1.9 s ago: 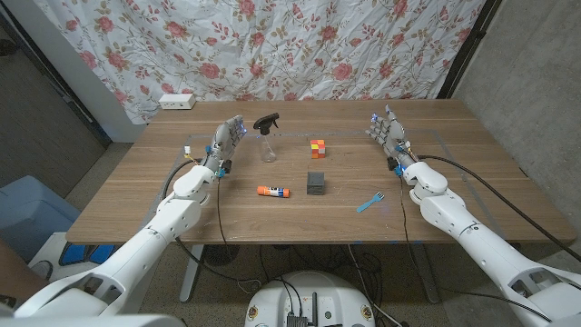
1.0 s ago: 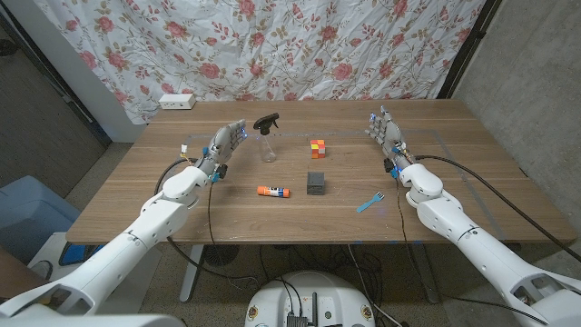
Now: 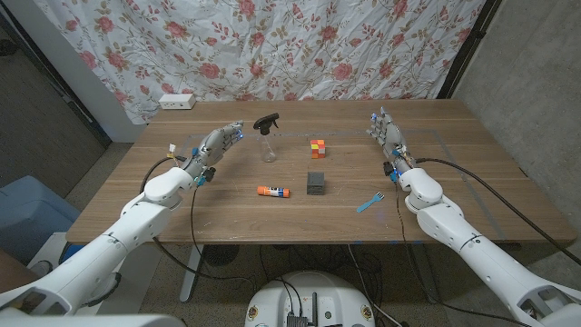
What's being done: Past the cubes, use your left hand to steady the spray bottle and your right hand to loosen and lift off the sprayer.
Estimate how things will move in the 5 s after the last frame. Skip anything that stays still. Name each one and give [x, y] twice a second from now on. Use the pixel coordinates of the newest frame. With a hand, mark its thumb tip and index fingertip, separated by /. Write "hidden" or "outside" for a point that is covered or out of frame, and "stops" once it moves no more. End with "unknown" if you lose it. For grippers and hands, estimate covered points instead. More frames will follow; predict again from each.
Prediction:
left robot hand: [239, 128]/[242, 123] [242, 130]/[244, 124] [246, 134]/[246, 124] [251, 138]/[248, 124] [257, 143]/[251, 128] [261, 147]/[255, 131] [266, 148]/[260, 133] [271, 149]/[265, 136] [274, 149]/[269, 138] [274, 150]/[271, 139] [276, 150]/[273, 140]

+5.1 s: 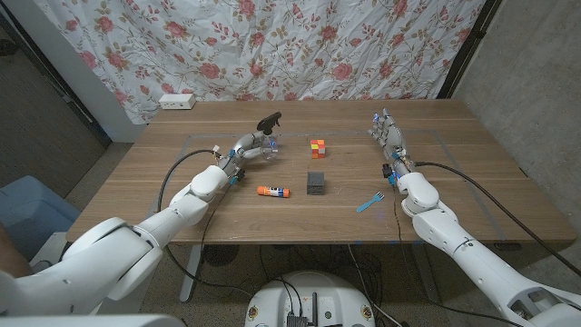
clear plastic bottle: [270, 148] [273, 145] [278, 143] [282, 139] [286, 138] [289, 139] [292, 140] [294, 141] [296, 142] stops
black trigger sprayer: [269, 123] [271, 118] [276, 114] [281, 113] [287, 112] [290, 112] [293, 113] [295, 113] [298, 114] [300, 116] [302, 118]
left robot hand: [276, 150]/[273, 140] [281, 147]/[277, 136] [286, 144]/[281, 134] [290, 143]/[286, 133] [295, 143]/[290, 130] [298, 143]/[292, 131] [301, 144]/[294, 132] [304, 144]/[296, 132] [306, 146]/[298, 133] [309, 148]/[299, 135] [310, 149]/[299, 136]
right robot hand: [376, 115]/[385, 109] [377, 113]/[386, 106] [375, 107]/[382, 103] [373, 102]/[376, 98] [370, 101]/[373, 98] [362, 101]/[365, 99] [350, 102]/[356, 98] [337, 104]/[345, 100] [325, 106]/[335, 101] [314, 107]/[327, 102] [309, 109]/[321, 104]

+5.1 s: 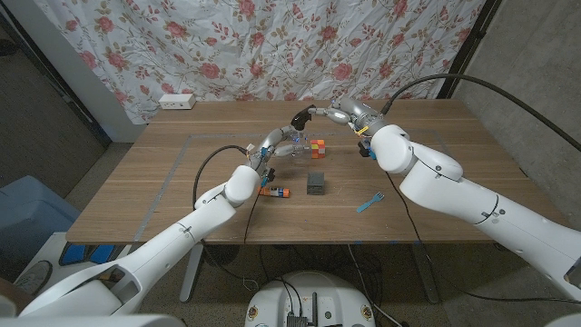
right robot hand: [308, 110]/[320, 104] [304, 111]/[317, 106] [300, 111]/[314, 107] [297, 111]/[312, 108] [296, 110]/[311, 108] [296, 108]/[311, 107] [297, 108]/[311, 107] [297, 109]/[310, 109] [299, 112]/[310, 113] [300, 115]/[309, 114] [303, 118]/[311, 114]

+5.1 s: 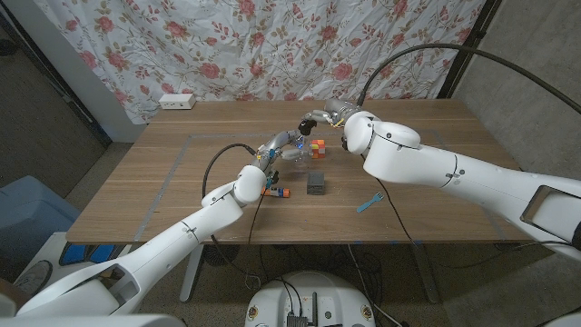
right robot hand: [303, 118]/[311, 114] [304, 119]/[312, 114] [306, 120]/[313, 114] [306, 120]/[314, 114] [304, 120]/[313, 114] [304, 120]/[312, 114] [305, 123]/[312, 114] [307, 125]/[311, 114] [309, 127]/[310, 115] stops

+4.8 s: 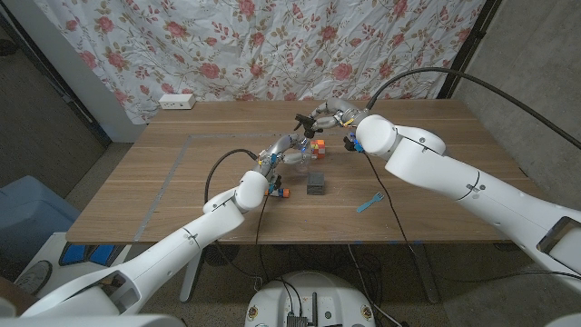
right robot hand: [311, 127]/[310, 116] [313, 126]/[308, 118] [315, 124]/[307, 117] [317, 121]/[308, 116] [320, 120]/[310, 112] [322, 117]/[315, 107] [320, 112]/[321, 104] [317, 109]/[326, 103] [314, 110]/[328, 103] [310, 111]/[325, 103] [304, 113]/[321, 107]

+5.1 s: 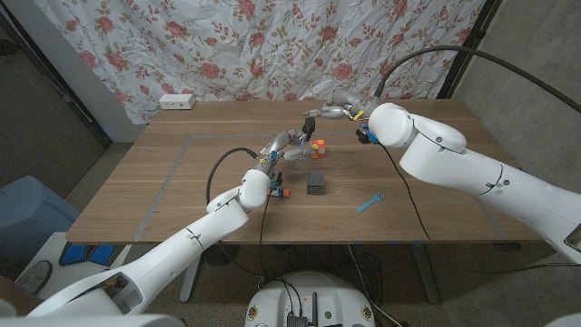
right robot hand: [302, 114]/[320, 108] [300, 117]/[317, 112] [300, 121]/[315, 115] [306, 125]/[313, 116] [309, 126]/[314, 117] [309, 126]/[315, 116] [312, 127]/[313, 116] [315, 126]/[311, 117] [317, 125]/[310, 117] [319, 122]/[311, 118] [321, 121]/[312, 119]

